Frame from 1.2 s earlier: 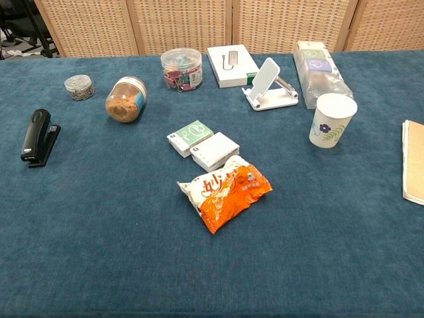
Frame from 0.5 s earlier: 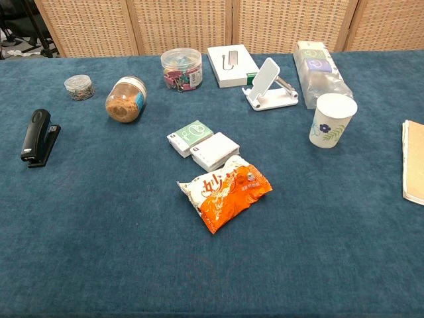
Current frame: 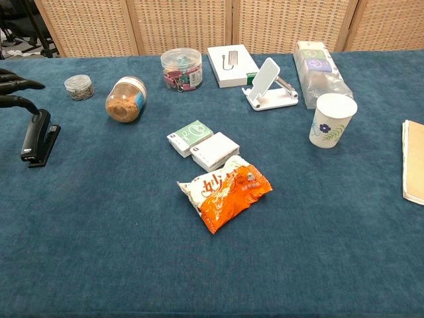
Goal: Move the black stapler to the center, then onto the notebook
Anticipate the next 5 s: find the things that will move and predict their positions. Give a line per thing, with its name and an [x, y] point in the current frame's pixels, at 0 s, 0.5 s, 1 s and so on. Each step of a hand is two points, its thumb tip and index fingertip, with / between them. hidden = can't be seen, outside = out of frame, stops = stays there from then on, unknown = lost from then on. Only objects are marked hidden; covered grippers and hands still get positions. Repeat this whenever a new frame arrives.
black stapler: [40, 138] [40, 139] [55, 140] [106, 153] [146, 174] [155, 183] [158, 187] stops
left robot hand: [0, 150]/[38, 113] [21, 156]/[59, 129] [38, 157]/[59, 143] [86, 168]/[111, 158] [123, 187]/[155, 178] [116, 176]/[163, 134] [101, 160]/[163, 85] outside outside outside outside
right robot hand: outside outside outside outside outside outside outside outside [312, 188]/[237, 128] [199, 206]/[123, 179] [185, 195]/[132, 178]

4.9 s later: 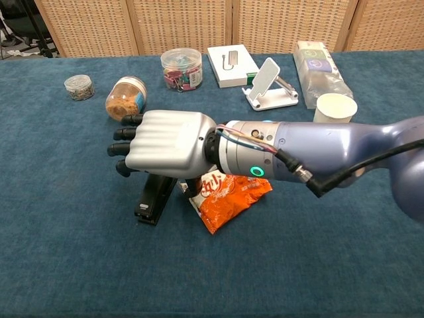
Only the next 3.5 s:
black stapler: [158, 187] [164, 188] [176, 130] [322, 56] [423, 114] hidden hidden hidden
right robot hand: [187, 195]/[127, 175] [176, 196]/[152, 189] [185, 141]/[163, 132] [327, 70]/[310, 62] [423, 114]/[423, 105] outside outside [423, 169]/[407, 126]

